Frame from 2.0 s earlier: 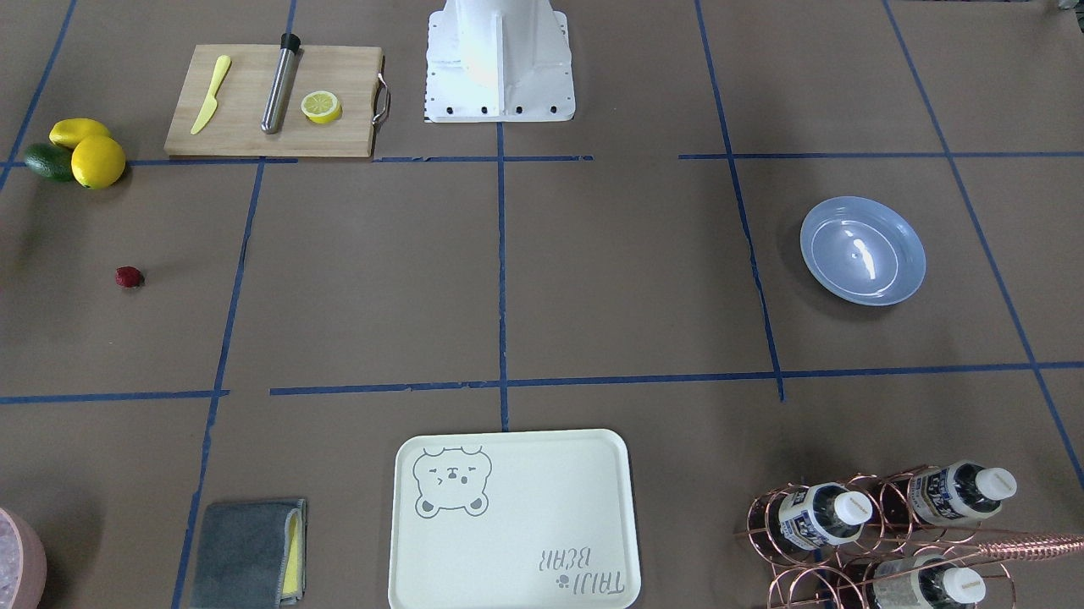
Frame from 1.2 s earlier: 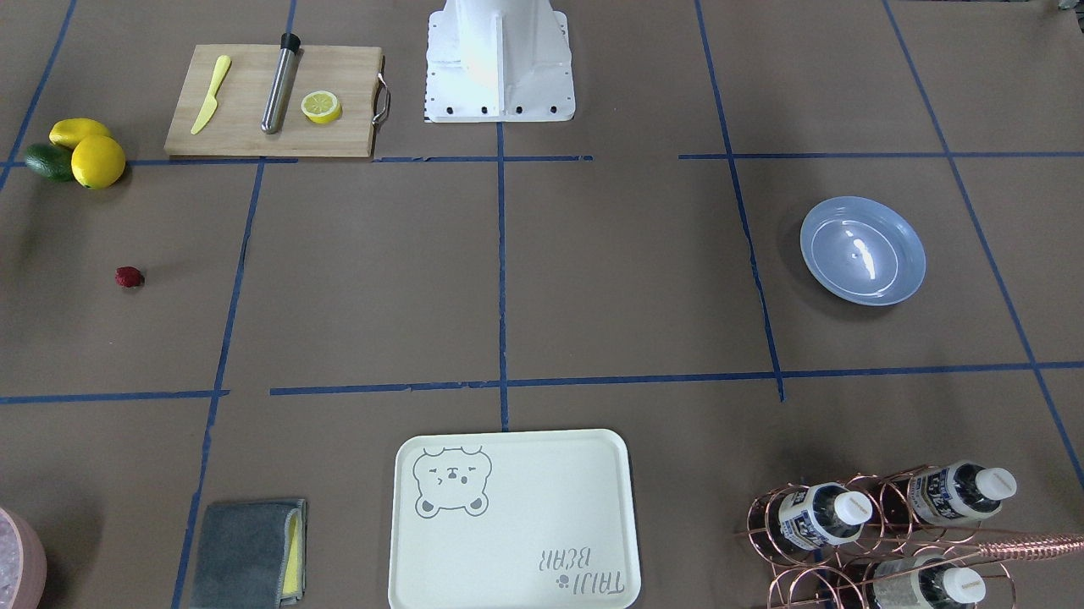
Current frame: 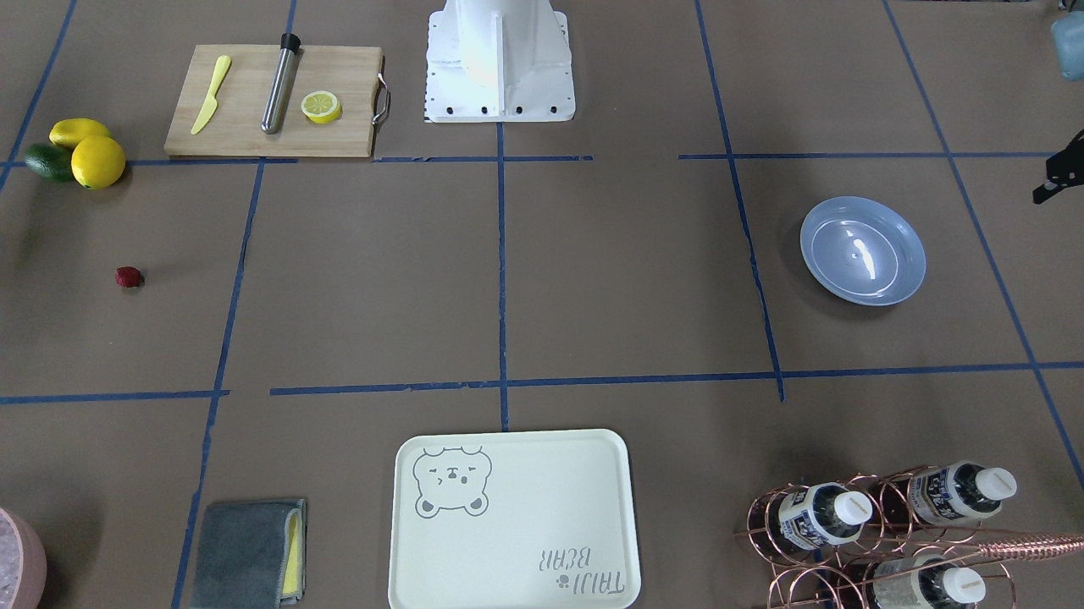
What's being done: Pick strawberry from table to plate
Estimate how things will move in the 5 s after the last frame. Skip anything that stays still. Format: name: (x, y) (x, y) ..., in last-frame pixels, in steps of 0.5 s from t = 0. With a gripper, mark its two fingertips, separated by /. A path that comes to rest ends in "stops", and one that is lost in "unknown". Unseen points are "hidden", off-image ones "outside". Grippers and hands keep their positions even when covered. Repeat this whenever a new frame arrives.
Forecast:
blue plate: (862, 250) (862, 250) (862, 250) (862, 250) (862, 250) (838, 257) (768, 262) (658, 258) (549, 254) (497, 253) (499, 254)
robot's left gripper: outside/(1037, 200) (1018, 249)/(966, 226) (974, 263)/(926, 243) (945, 267)/(900, 247) (930, 270)/(894, 255) (901, 266)/(896, 264) (821, 266)/(818, 265) (621, 231)/(619, 231) (563, 238)/(560, 238) (558, 248)/(555, 248) (562, 244)/(542, 240)

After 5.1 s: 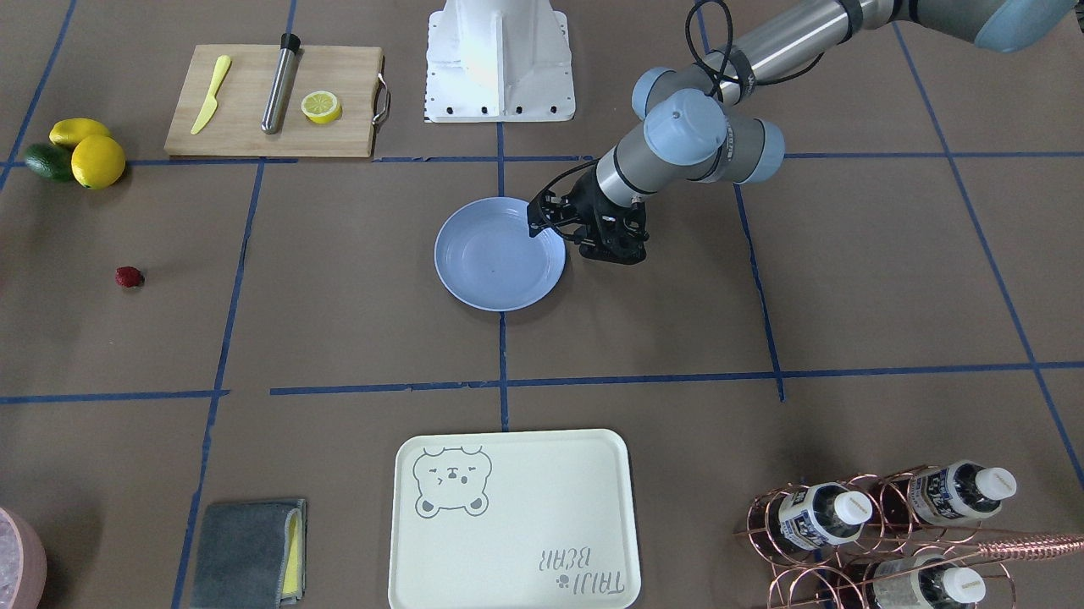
red strawberry: (129, 277) (129, 277) (129, 277) (129, 277) (143, 275) (213, 265) (296, 252) (450, 230) (469, 238) (487, 246) (503, 254)
robot's left gripper: (567, 240)/(536, 234) (579, 227)/(532, 217) (579, 227)/(533, 216) (580, 227)/(534, 217) (580, 227)/(533, 216) (581, 222)/(534, 211) (598, 212)/(551, 200) (625, 211)/(579, 199) stops
robot's right gripper: outside (75, 238)/(13, 246) (140, 266)/(84, 270) (153, 275)/(100, 278) (146, 280)/(121, 282) (171, 268)/(151, 270) (318, 259)/(300, 259) (464, 238)/(445, 236) (507, 247)/(489, 245) (515, 260)/(496, 256) (512, 262)/(494, 259)

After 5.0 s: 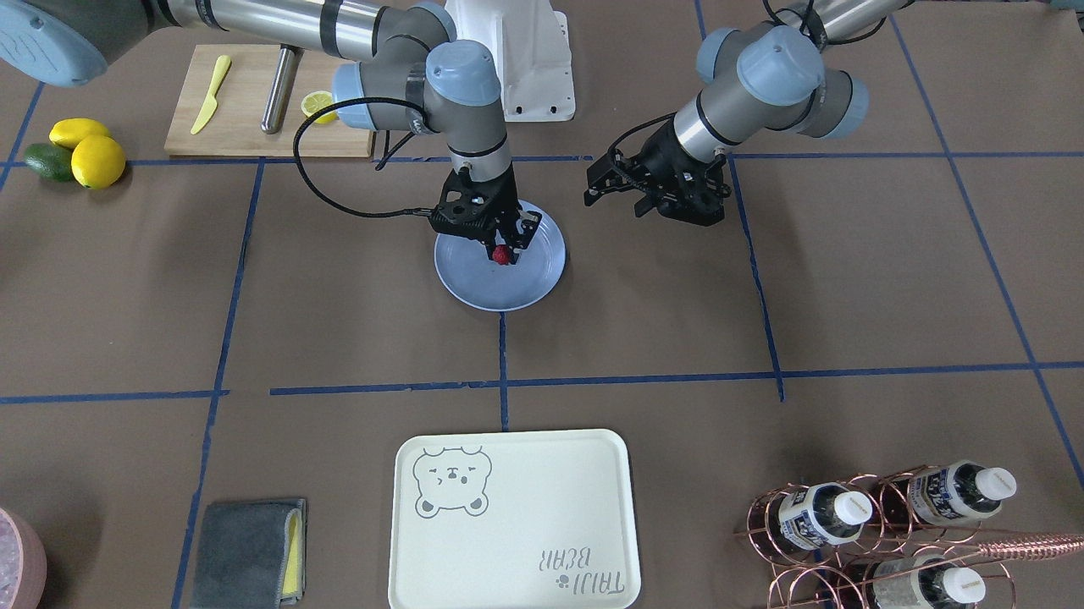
robot's left gripper: (633, 212)/(587, 201) (633, 212)/(587, 201) (636, 212)/(590, 201) (687, 224)/(642, 211) (792, 243)/(744, 227) (937, 248)/(881, 228) outside/(1036, 209) outside/(1061, 174) outside/(1066, 170) outside/(1067, 174) outside/(1074, 161)
robot's right gripper: (512, 262)/(494, 259) (517, 262)/(487, 257) (517, 254)/(465, 245) (412, 227)/(358, 222) (217, 222)/(155, 224) (33, 235)/outside outside outside outside outside outside

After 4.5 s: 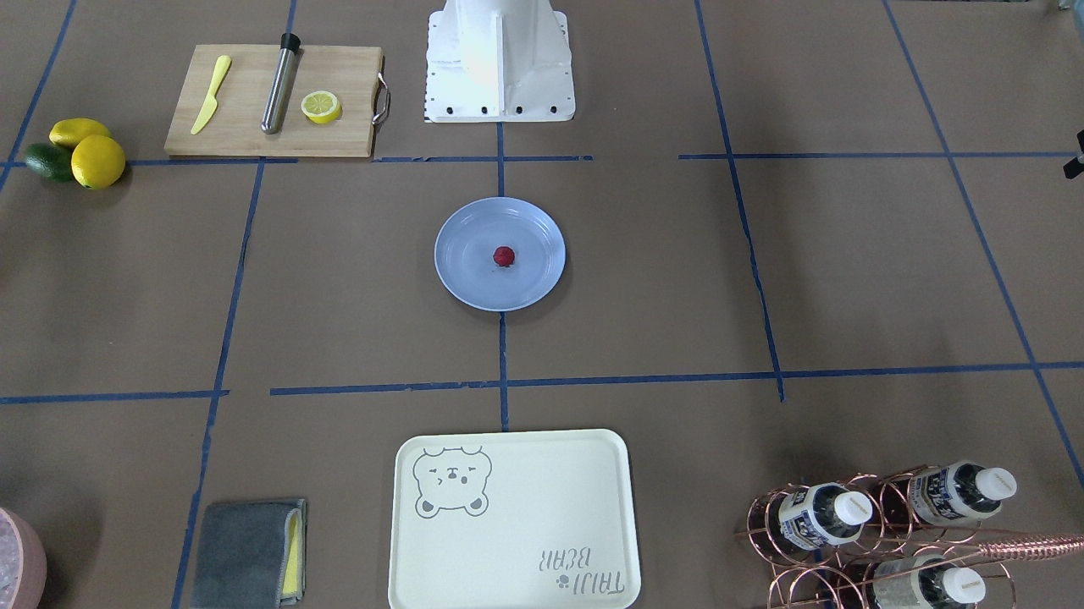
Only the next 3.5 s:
robot's left gripper: outside/(1067, 174) outside/(1074, 161) outside/(1082, 166) outside/(1082, 171) outside outside outside outside

